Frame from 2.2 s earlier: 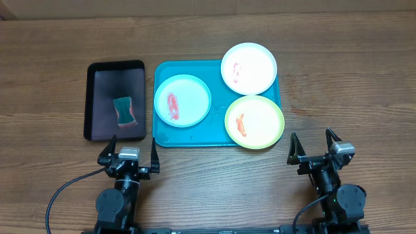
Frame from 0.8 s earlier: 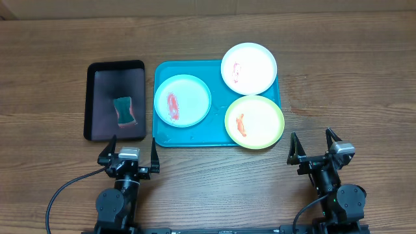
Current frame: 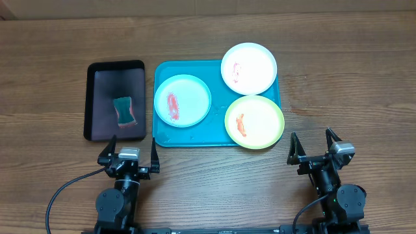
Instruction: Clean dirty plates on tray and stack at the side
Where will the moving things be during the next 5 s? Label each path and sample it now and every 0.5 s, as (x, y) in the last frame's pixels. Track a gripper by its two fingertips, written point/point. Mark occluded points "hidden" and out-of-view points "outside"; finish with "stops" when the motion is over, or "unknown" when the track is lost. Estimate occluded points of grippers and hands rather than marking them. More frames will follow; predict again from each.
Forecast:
robot's left gripper: (116, 137)/(152, 138) (116, 137)/(152, 138) (118, 133)/(155, 137) (128, 132)/(162, 139) (99, 127)/(144, 134) (99, 97)/(144, 103) (137, 92)/(171, 95) (98, 111)/(136, 97) (99, 109)/(133, 96) (102, 108)/(134, 97) (110, 108)/(134, 100)
robot's right gripper: (293, 133)/(326, 130) (293, 133)/(326, 130) (294, 133)/(327, 129) (294, 132)/(327, 127) (300, 121)/(336, 114) (288, 85)/(323, 81) (258, 74)/(280, 73) (218, 82)/(234, 82) (205, 93)/(217, 92) (206, 100)/(214, 99) (210, 98)/(210, 98)

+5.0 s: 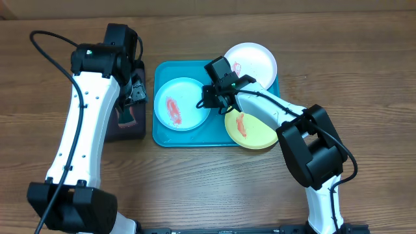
green and pink sponge: (125, 112) (125, 112) (125, 112) (125, 112) (125, 112) (125, 112) (125, 112) (124, 111) (123, 111) (124, 103) (142, 95)
robot's left gripper: (110, 108)/(134, 100) (112, 115)/(132, 108) (108, 120)/(129, 111) (119, 116)/(135, 109) (118, 109)/(132, 103) (121, 114)/(130, 110) (122, 115)/(128, 113) (123, 117)/(123, 117) (120, 113)/(120, 113) (124, 99)/(124, 99) (137, 94)/(137, 94)

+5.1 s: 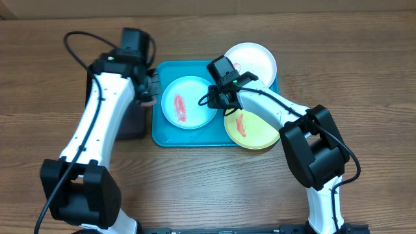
green and pink sponge: (146, 94) (174, 101) (176, 101) (178, 106) (188, 111) (179, 105) (185, 110) (184, 103) (182, 114) (175, 109) (192, 108)
robot's left gripper: (147, 90)/(147, 90) (175, 99)/(175, 99) (177, 100)/(177, 100) (179, 103)/(179, 103) (192, 112)/(192, 112) (170, 104)/(170, 104) (192, 107)/(192, 107) (173, 102)/(173, 102) (200, 103)/(200, 103) (170, 104)/(170, 104) (197, 110)/(197, 110)

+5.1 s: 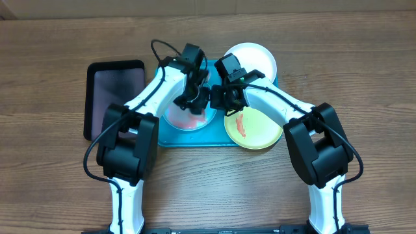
green and pink sponge: (196, 108) (175, 108) (186, 108) (167, 100) (141, 90) (126, 83) (127, 83) stops
light blue plate: (190, 104) (190, 104) (191, 100) (191, 97) (190, 95) (194, 81) (203, 63) (204, 60) (202, 67) (200, 77) (197, 89)
robot's left gripper: (200, 104)/(200, 104) (171, 108)/(171, 108) (190, 110)/(191, 110) (168, 95)/(168, 95) (137, 81)/(137, 81) (126, 81)/(126, 81) (126, 81)/(127, 81) (127, 81)/(127, 81) (127, 81)/(127, 81) (126, 81)/(127, 81) (132, 81)/(132, 81)
robot's right gripper: (217, 104)/(217, 104) (217, 104)/(217, 104) (218, 104)/(218, 104) (218, 105)/(218, 105) (222, 108)/(222, 108) (228, 83)/(228, 83) (235, 72)/(235, 72) (230, 74)/(230, 74) (233, 73)/(233, 73) (227, 79)/(227, 79) (231, 92)/(231, 92)

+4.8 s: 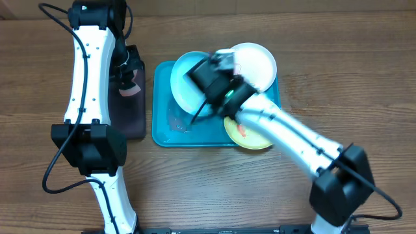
green and pink sponge: (128, 83) (132, 83) (134, 83) (134, 83) (134, 83) (156, 81) (174, 94) (183, 105) (183, 102) (185, 105) (173, 78)
light blue plate: (198, 84) (194, 97) (193, 102) (193, 103) (192, 105) (191, 97) (192, 95) (193, 96) (194, 93) (194, 95) (196, 100)
robot's left gripper: (129, 81)/(129, 81) (133, 81)/(134, 81) (134, 81)/(134, 81) (133, 81)/(134, 81) (134, 81)/(134, 80) (155, 75)/(156, 75) (176, 92)/(176, 92) (183, 106)/(183, 105) (184, 98)/(184, 98) (182, 106)/(182, 106) (187, 77)/(187, 77)
robot's right gripper: (229, 84)/(229, 84) (224, 104)/(224, 104) (211, 95)/(224, 96) (213, 97)/(224, 90) (217, 96)/(218, 95) (219, 102)/(220, 102) (219, 103)/(219, 103) (220, 103)/(220, 103) (220, 102)/(220, 102) (219, 103)/(219, 103) (218, 106)/(218, 106)

